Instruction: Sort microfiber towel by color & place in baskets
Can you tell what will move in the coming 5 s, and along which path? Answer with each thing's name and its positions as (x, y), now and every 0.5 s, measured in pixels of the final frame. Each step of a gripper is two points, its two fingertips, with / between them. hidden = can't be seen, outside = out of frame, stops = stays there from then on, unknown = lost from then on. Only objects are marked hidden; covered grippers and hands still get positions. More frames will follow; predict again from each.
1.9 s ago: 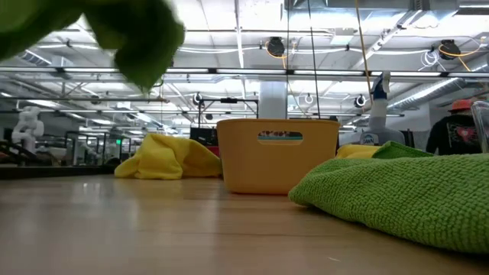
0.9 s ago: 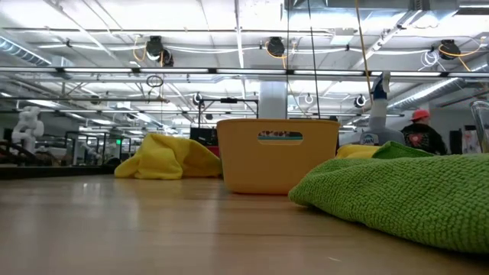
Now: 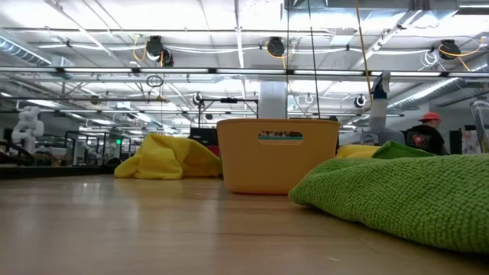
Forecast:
green microfiber towel: hidden (214, 4) (168, 2) (241, 9) (259, 28) (277, 58) (288, 118) (290, 145) (289, 150) (289, 154) (289, 154)
robot's left gripper: outside outside outside outside (197, 17)/outside (200, 50)/(213, 25) (197, 56)/(210, 33) (197, 67)/(210, 45) (198, 82)/(209, 61) (203, 94)/(213, 74) (206, 95)/(216, 75)
robot's right gripper: outside outside outside outside (262, 11)/(262, 11) (274, 55)/(274, 56) (290, 115)/(290, 115) (295, 136)/(298, 136) (294, 121)/(305, 125) (283, 73)/(293, 79) (291, 114)/(292, 115)

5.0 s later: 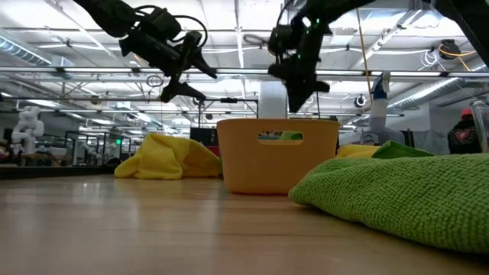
green microfiber towel: (407, 197) (407, 197) (407, 197) (407, 197) (407, 197) (407, 197) (398, 204) (387, 210) (373, 180) (318, 61) (257, 6)
robot's left gripper: (206, 95)/(216, 75) (211, 90)/(221, 67) (215, 87)/(224, 62) (209, 82)/(219, 51) (197, 67)/(206, 24) (168, 44)/outside (120, 34)/outside (68, 47)/outside (77, 51)/outside (128, 18)/outside outside
robot's right gripper: (291, 114)/(292, 115) (302, 134)/(303, 134) (295, 67)/(295, 68) (337, 73)/(337, 73) (400, 48)/(404, 56) (383, 39)/(393, 75) (414, 172)/(422, 185) (387, 239)/(401, 244) (385, 194)/(385, 195) outside outside

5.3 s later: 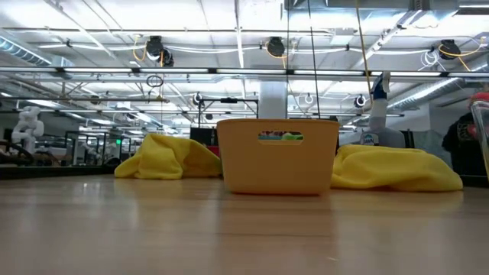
green microfiber towel: hidden hidden (287, 6) (278, 9) (277, 7) (283, 9) (280, 44) (274, 86) (269, 129) (267, 153) (267, 158)
robot's left gripper: outside outside outside outside outside outside outside (259, 36)/(259, 35) (257, 119)/(258, 119) (257, 135)/(261, 135) (235, 120)/(243, 119)

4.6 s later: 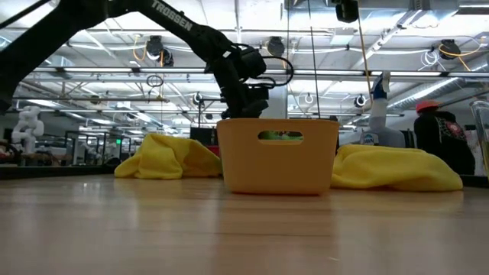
yellow microfiber towel: (169, 159) (169, 159) (169, 159) (169, 159) (169, 159) (164, 150) (179, 79) (197, 24) (210, 5) hidden hidden
robot's left gripper: (253, 136)/(258, 137) (234, 109)/(242, 108) (208, 89)/(215, 86) (174, 122)/(180, 118) (156, 146)/(161, 148) (158, 123)/(158, 123) (159, 53)/(159, 53) outside outside outside outside
robot's right gripper: outside outside outside/(306, 4) outside/(310, 4) outside/(309, 7) outside/(309, 7) outside outside outside outside outside

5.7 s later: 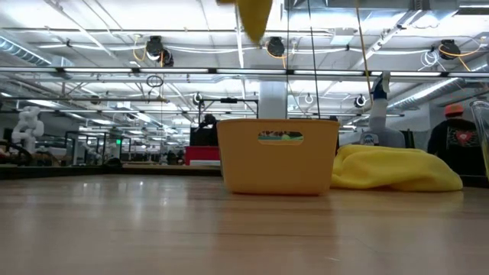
yellow microfiber towel: (253, 11) (259, 46) (269, 60) (254, 97) (241, 125) (241, 125) (241, 125) (237, 38) (264, 12) hidden hidden
robot's left gripper: outside outside (257, 9)/(260, 2) outside (250, 4)/(250, 2) (193, 97)/(202, 79) (211, 106)/(212, 105) outside outside outside outside
robot's right gripper: outside outside outside outside/(287, 4) outside outside outside outside outside outside outside

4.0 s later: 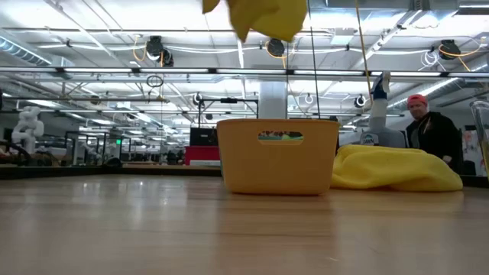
yellow microfiber towel: (264, 12) hidden hidden hidden hidden hidden hidden hidden hidden (271, 46) (264, 31)

